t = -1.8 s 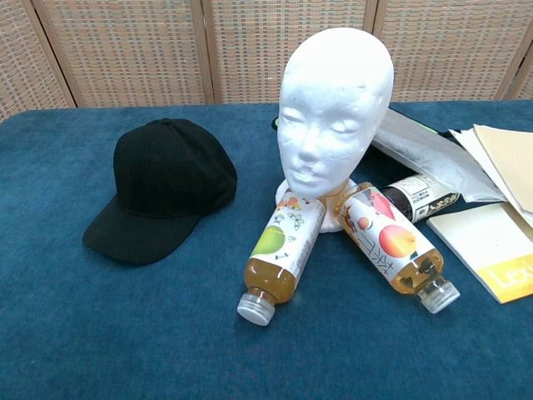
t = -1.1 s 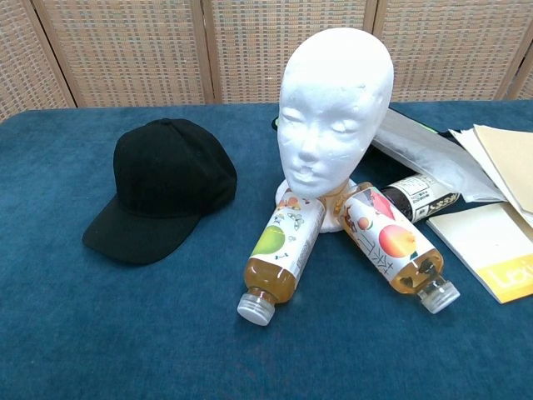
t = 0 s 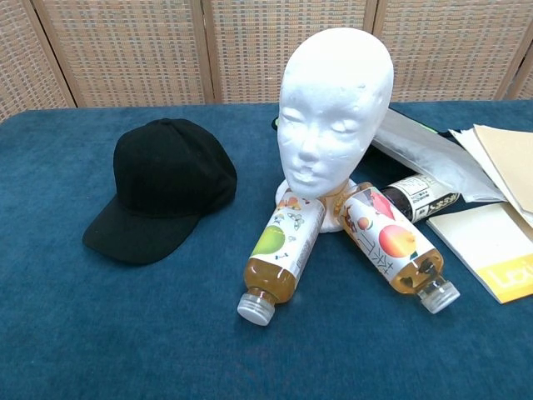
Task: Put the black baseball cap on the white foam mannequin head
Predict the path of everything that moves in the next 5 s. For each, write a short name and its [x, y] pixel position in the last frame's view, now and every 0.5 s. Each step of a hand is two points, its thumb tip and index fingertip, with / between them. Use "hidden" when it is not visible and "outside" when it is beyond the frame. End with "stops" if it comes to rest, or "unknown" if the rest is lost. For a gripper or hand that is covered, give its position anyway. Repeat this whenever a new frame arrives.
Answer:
black baseball cap: [164, 190] [164, 190] [164, 190] [164, 190] [165, 190] [172, 188] [176, 185] [178, 185] [178, 184] [177, 187] [182, 185]
left robot hand: outside [26, 251]/[65, 165] [51, 249]/[94, 180] [71, 253]/[115, 192] [83, 254]/[126, 196] [98, 250]/[139, 194] [102, 244]/[141, 188] [106, 243]/[141, 194] [107, 243]/[139, 202] [110, 248]/[141, 212] [121, 243]/[149, 209]

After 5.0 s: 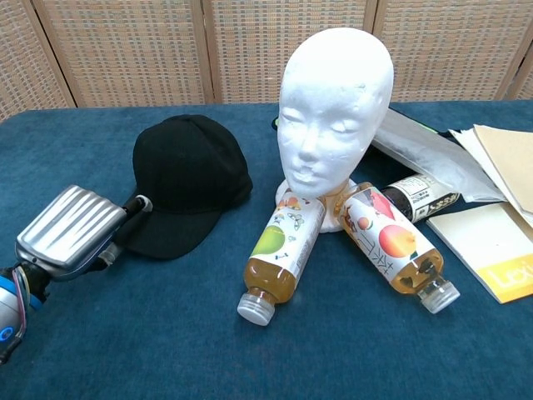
black baseball cap: [182, 185] [184, 183] [179, 164] [161, 122] [150, 79] [154, 19] hidden [367, 3] [362, 15] [357, 29] [357, 37]
left robot hand: [121, 243]/[149, 209] [119, 237]/[145, 207] [110, 209]/[131, 183] [92, 156]/[104, 137] [72, 118]/[85, 95] [78, 39]/[88, 17] outside [254, 0]/[268, 0] [264, 20]/[276, 10] [274, 45]/[286, 24] [277, 64]/[291, 43]

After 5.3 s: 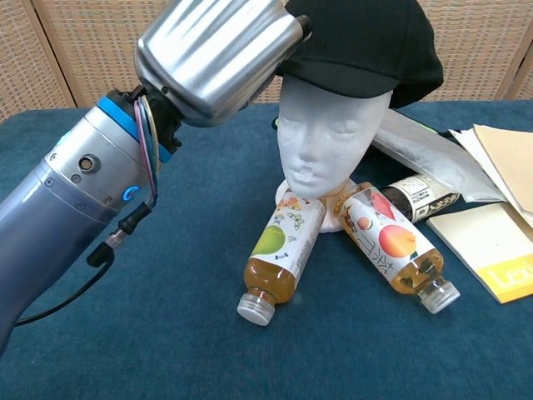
black baseball cap: [354, 42] [351, 53] [344, 65] [338, 74] [337, 76] [341, 78] [340, 81] [336, 81] [335, 85] [333, 89] [332, 91]
left robot hand: [276, 72]/[291, 52] [272, 90]/[289, 68] [260, 112]/[304, 66] [247, 138]/[335, 48] [238, 152]/[326, 63] [263, 125]/[284, 102] [269, 122]/[292, 101] [265, 114]/[289, 95] [264, 115]/[292, 96] [261, 121]/[304, 94] [247, 134]/[315, 89]

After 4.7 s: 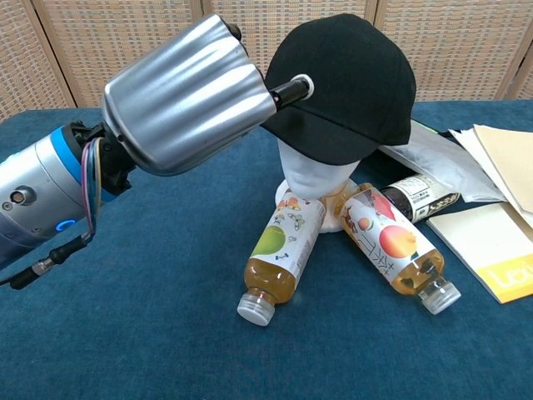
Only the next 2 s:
left robot hand: [258, 123]/[309, 90] [239, 142]/[319, 89] [210, 152]/[302, 67] [128, 160]/[182, 31] [47, 177]/[55, 27]

